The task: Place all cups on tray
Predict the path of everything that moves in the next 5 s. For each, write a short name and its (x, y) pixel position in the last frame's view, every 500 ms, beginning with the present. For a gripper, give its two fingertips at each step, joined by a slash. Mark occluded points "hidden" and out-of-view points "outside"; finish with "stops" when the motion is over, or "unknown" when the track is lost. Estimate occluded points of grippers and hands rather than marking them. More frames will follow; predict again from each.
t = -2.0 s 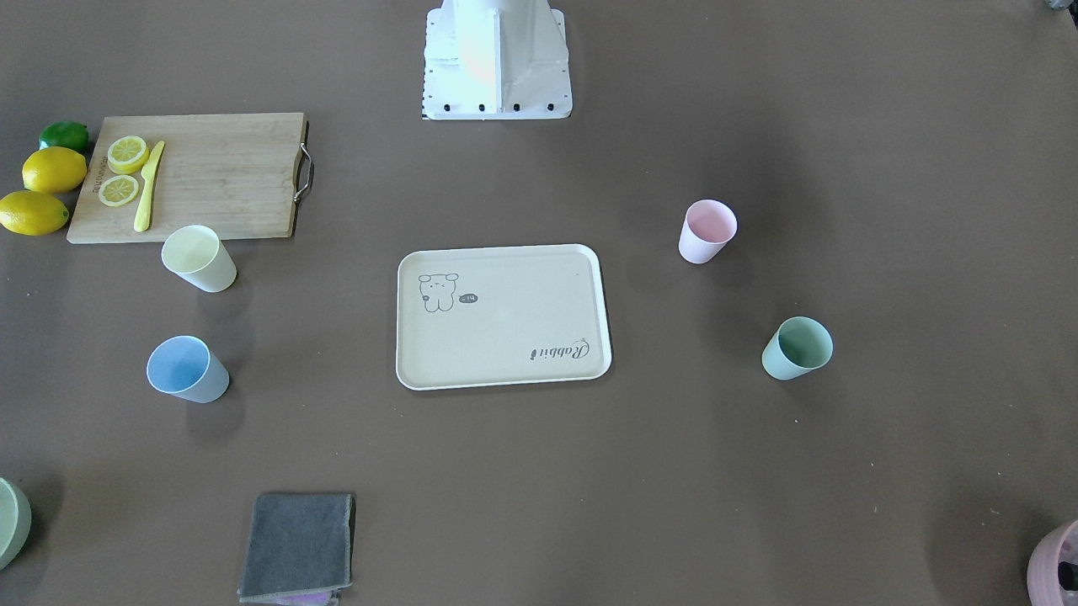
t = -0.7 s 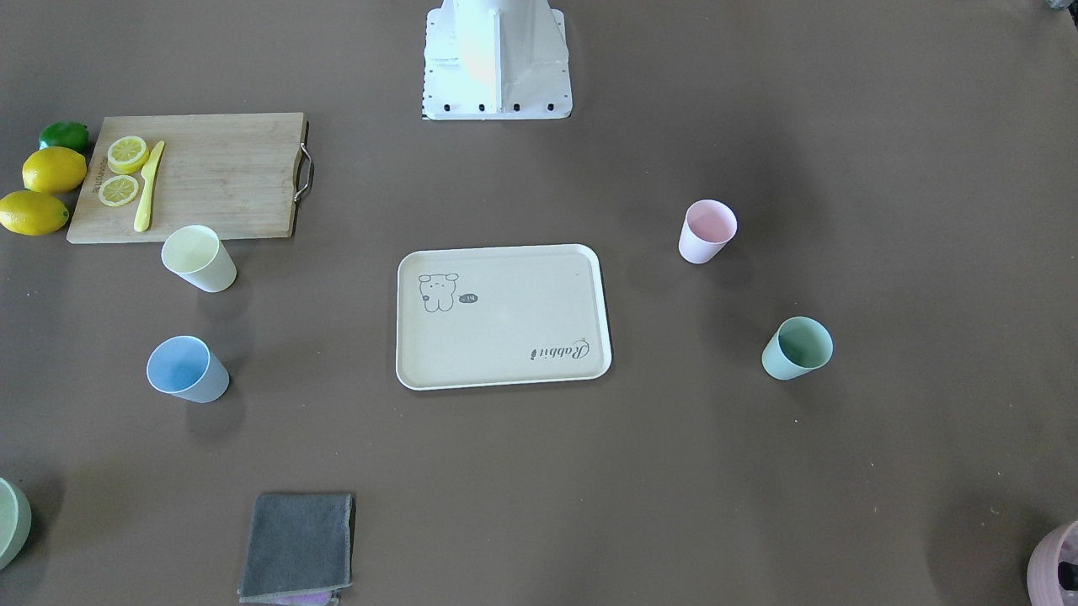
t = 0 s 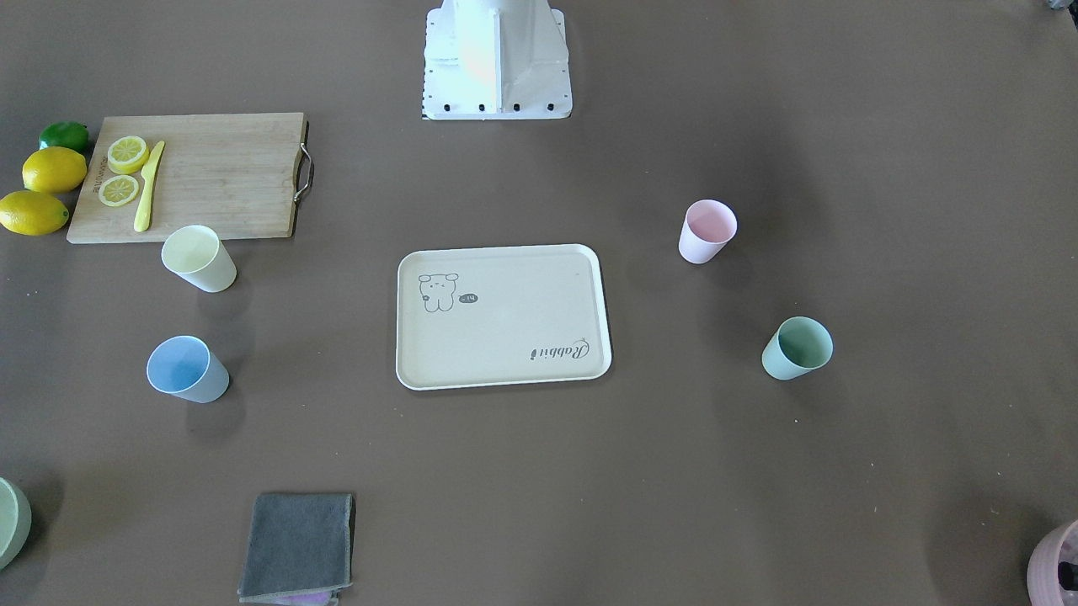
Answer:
robot's left gripper: outside outside outside outside outside outside/(1046, 249) (1010, 246)/(950, 246) (994, 246)/(933, 245) (991, 243)/(930, 240) stops
robot's right gripper: outside outside outside outside outside outside (80, 279)/(12, 283) (187, 263)/(124, 265) (201, 246)/(140, 249) (207, 242)/(153, 244) (190, 247)/(184, 247)

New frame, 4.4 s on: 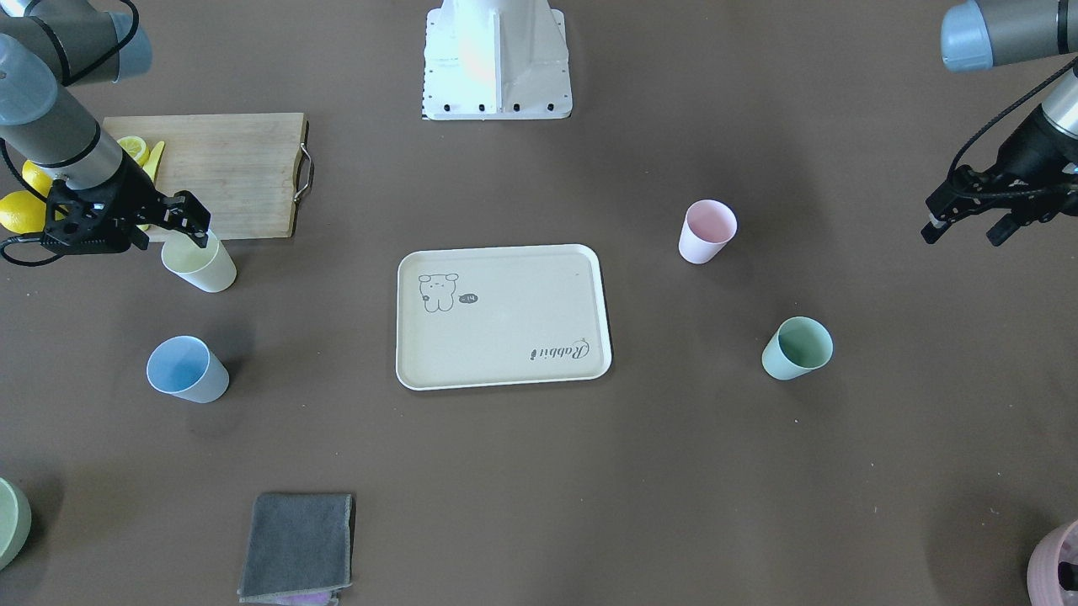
cream cup: (199, 258) (215, 255) (232, 253) (270, 250) (357, 247) (402, 254) (419, 258) (436, 261) (436, 266) stops
robot's left gripper: (989, 242)/(928, 240) (987, 242)/(926, 239) (987, 243)/(926, 240) (935, 238)/(876, 238) (838, 234)/(782, 236) (794, 232)/(739, 234) (776, 230)/(722, 232) (776, 230)/(722, 232) (770, 228)/(716, 230) (763, 230)/(710, 232) (751, 230)/(705, 231)
robot's right gripper: (205, 241)/(147, 243) (195, 246)/(178, 247) (200, 246)/(197, 247) (262, 246)/(260, 247) (334, 243)/(332, 243) (382, 250)/(379, 250) (401, 248)/(399, 248) (415, 255)/(413, 255) (421, 258)/(411, 258) (446, 259)/(395, 259) (446, 258)/(382, 257)

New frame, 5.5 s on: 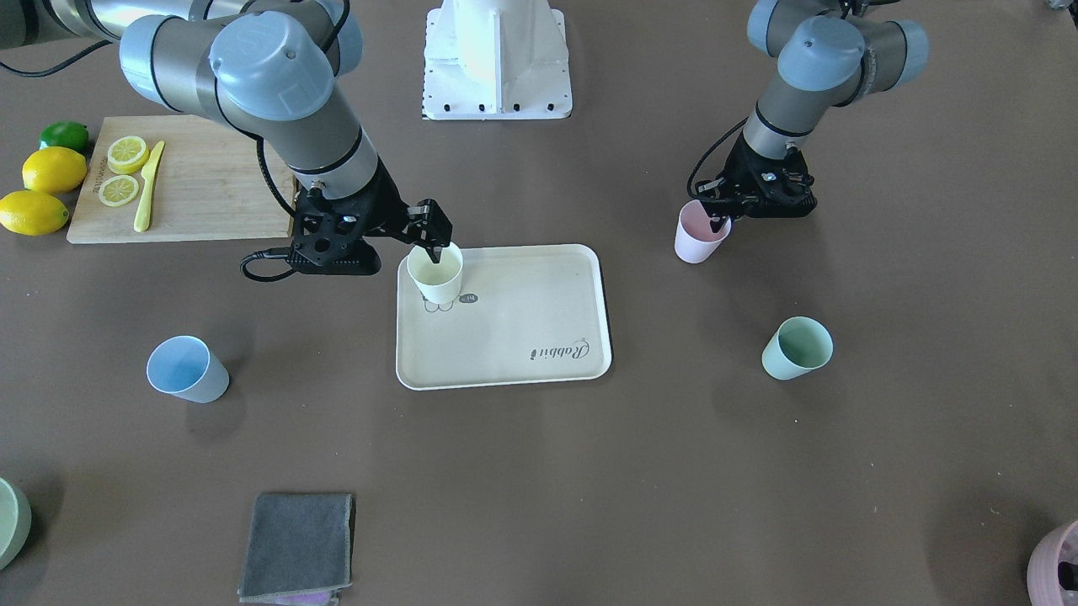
pink cup: (702, 231) (685, 227) (655, 233) (617, 246) (580, 258) (564, 260) stops
blue cup: (187, 369) (187, 369) (187, 369) (187, 369) (187, 369) (187, 369) (187, 369) (188, 369) (188, 369) (199, 363) (235, 343)
robot's left gripper: (725, 229)/(709, 229) (712, 225)/(711, 225) (648, 231)/(646, 231) (600, 249)/(598, 249) (586, 261)/(584, 261) (583, 257)/(582, 257) (586, 254)/(580, 255) (606, 248)/(561, 252) (611, 243)/(555, 247) (612, 242)/(555, 246) (651, 253)/(592, 257)
robot's right gripper: (434, 257)/(369, 256) (411, 255)/(344, 253) (364, 274)/(295, 268) (248, 308)/(169, 306) (154, 337)/(70, 340) (130, 348)/(48, 352) (152, 358)/(75, 364) (180, 361)/(109, 368) (185, 360)/(130, 367) (173, 365)/(166, 366) (191, 344)/(189, 344)

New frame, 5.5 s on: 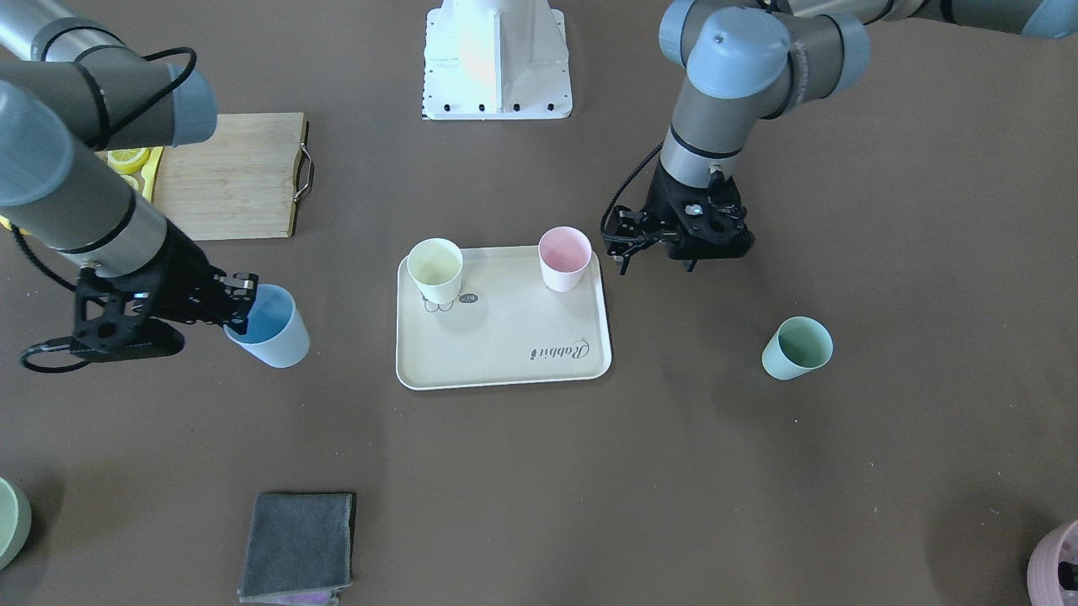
blue cup: (268, 325) (339, 328) (411, 332) (440, 335) stops
green cup: (797, 348) (797, 348) (797, 348) (797, 348) (797, 348) (797, 348) (795, 349) (791, 349) (787, 350) (707, 331) (610, 309)
robot's left gripper: (729, 291)/(665, 291) (817, 325)/(751, 323) (840, 335)/(775, 333) (879, 353)/(812, 352) (896, 366)/(830, 363) (889, 365)/(826, 360) (862, 354)/(803, 349) (819, 351)/(800, 349) (806, 356)/(804, 355) (734, 343)/(732, 343) (629, 312)/(627, 312)
robot's right gripper: (297, 319)/(295, 319) (394, 334)/(391, 335) (414, 337)/(412, 337) (419, 332)/(417, 332) (436, 331)/(403, 330) (441, 333)/(375, 331) (424, 336)/(354, 333) (407, 333)/(335, 328) (394, 329)/(321, 324) (350, 330)/(274, 326) (235, 342)/(155, 343)

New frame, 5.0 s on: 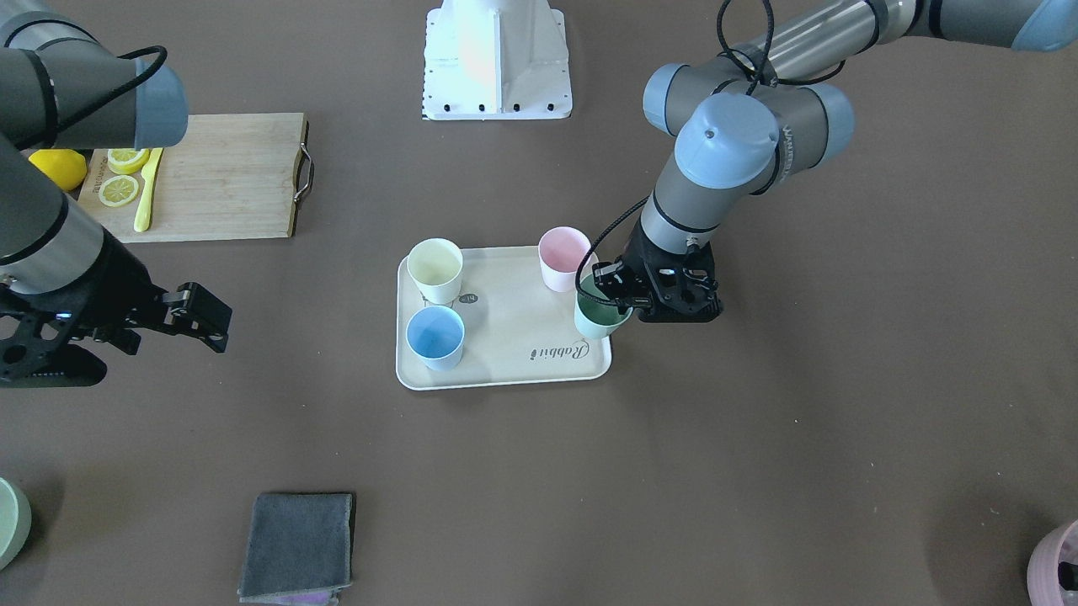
green cup: (601, 306) (585, 316) (569, 325) stops
robot's left gripper: (625, 309)/(623, 309) (602, 310)/(600, 310) (590, 326)/(587, 326) (607, 324)/(564, 324) (660, 314)/(595, 314) (848, 334)/(780, 337) outside/(1021, 340) outside outside stops
robot's right gripper: (225, 343)/(144, 345) (163, 336)/(81, 339) (156, 332)/(75, 336) (149, 332)/(67, 335) (109, 309)/(29, 314) (48, 293)/outside outside outside outside stops

